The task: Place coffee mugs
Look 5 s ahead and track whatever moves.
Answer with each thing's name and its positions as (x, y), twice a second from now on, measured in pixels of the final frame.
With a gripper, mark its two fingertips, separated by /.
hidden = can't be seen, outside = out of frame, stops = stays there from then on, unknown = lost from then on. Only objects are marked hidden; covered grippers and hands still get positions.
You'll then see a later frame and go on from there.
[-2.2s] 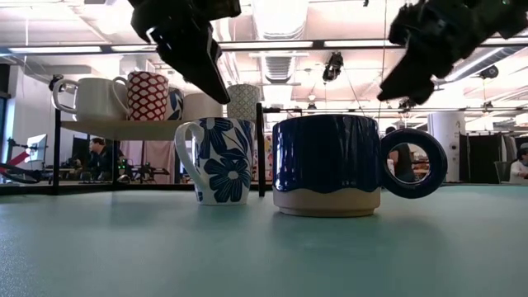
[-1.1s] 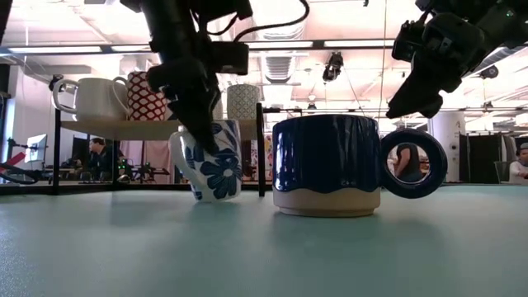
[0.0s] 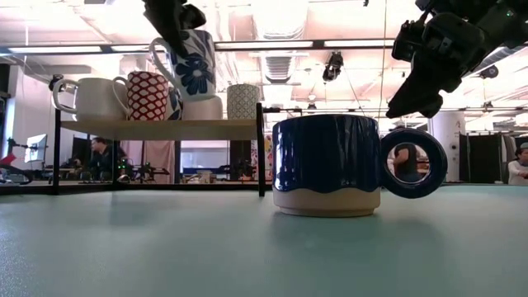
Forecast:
white mug with blue flowers: (189, 65) (186, 78) (184, 90) (185, 93) stops
robot's left gripper: (184, 55)/(183, 55) (183, 71)/(183, 71) (180, 81)/(180, 81) (180, 83)/(179, 83) (185, 89)/(184, 89) (183, 88)/(182, 88) (183, 88)/(181, 87) (184, 84)/(181, 83) (192, 79)/(190, 78) (194, 57)/(193, 55) (209, 41)/(207, 37)

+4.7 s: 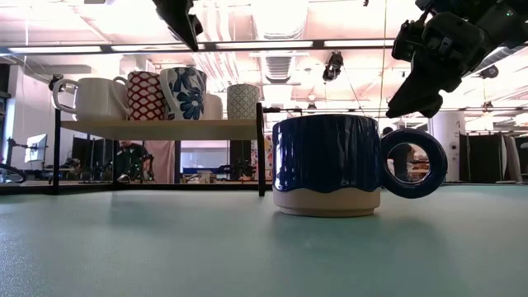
navy mug with ring handle: (345, 165) (345, 165) (345, 165) (345, 165) (339, 165) (325, 165) (248, 166) (212, 167) (216, 169) stops
robot's left gripper: (196, 50)/(194, 47) (218, 49)/(217, 45) (258, 91)/(262, 84) (279, 126)/(289, 121) (287, 148)/(299, 146) (294, 150)/(294, 150) (243, 139)/(243, 139) (221, 141)/(221, 141) (224, 145)/(223, 145) (229, 123)/(226, 123) (209, 123)/(206, 121)

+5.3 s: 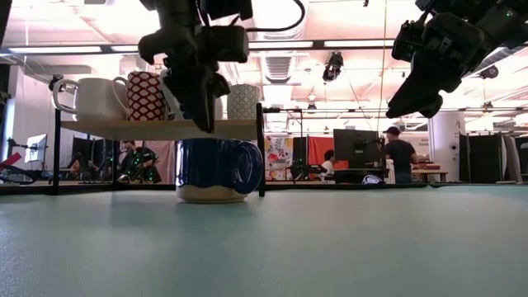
navy mug with ring handle: (216, 170) (216, 170) (219, 170) (228, 147) (234, 104) (233, 94) (228, 90) (228, 86) (229, 88) (230, 92) (232, 95)
robot's left gripper: (209, 133)/(205, 131) (206, 156)/(202, 155) (210, 159)/(208, 158) (216, 133)/(215, 133) (224, 90)/(224, 90) (225, 81)/(224, 81) (218, 78)/(218, 78) (219, 70)/(218, 69) (220, 74)/(220, 73) (220, 81)/(220, 81) (223, 86)/(223, 86)

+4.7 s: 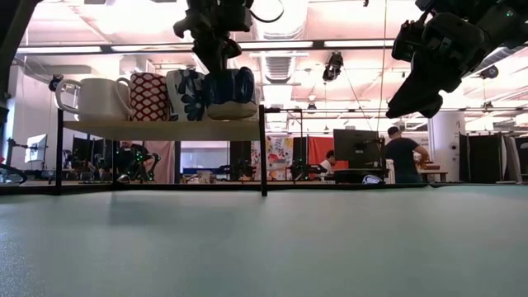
robot's left gripper: (222, 82)/(221, 82) (225, 88)/(224, 88) (226, 90)/(225, 90) (229, 89)/(228, 88) (231, 88)/(229, 87) (229, 66)/(227, 64) (189, 40)/(187, 36) (165, 84)/(163, 80) (154, 114)/(151, 111) (146, 129)/(144, 126) (143, 130)/(141, 126)

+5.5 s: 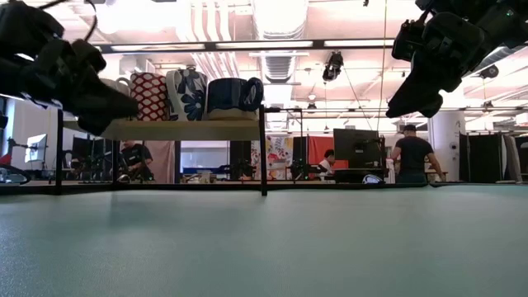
robot's left gripper: (139, 114)/(137, 109) (139, 85)/(136, 79) stops
robot's right gripper: (386, 96)/(384, 104) (386, 96)/(384, 104) (386, 96)/(384, 104) (386, 96)/(384, 104) (390, 102)/(386, 109) (396, 55)/(389, 62) (398, 47)/(394, 53) (411, 31)/(408, 36) (418, 33)/(415, 39) stops

